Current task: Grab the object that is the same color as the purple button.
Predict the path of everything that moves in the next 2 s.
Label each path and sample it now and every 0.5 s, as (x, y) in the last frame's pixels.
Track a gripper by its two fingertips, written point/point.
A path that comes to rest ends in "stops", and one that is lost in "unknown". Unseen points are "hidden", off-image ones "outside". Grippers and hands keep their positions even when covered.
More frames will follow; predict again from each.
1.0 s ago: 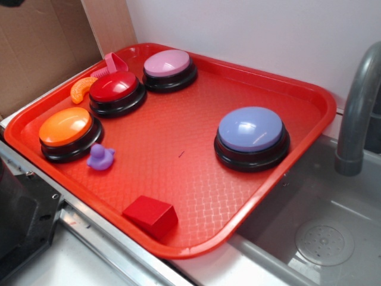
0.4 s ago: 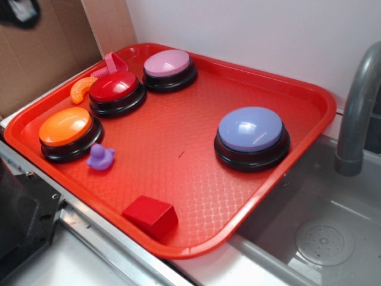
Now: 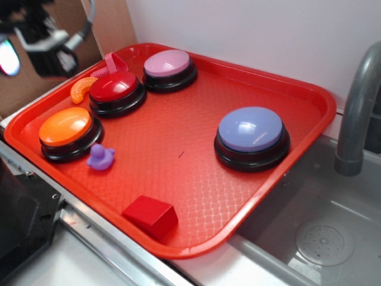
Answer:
purple rubber duck: (101, 158) (103, 159) (105, 160) (105, 156) (95, 137)
robot's right gripper: (19, 75)/(66, 76) (53, 138)/(105, 132) (78, 160)/(125, 155) (94, 165)/(126, 159) (91, 152)/(122, 150)

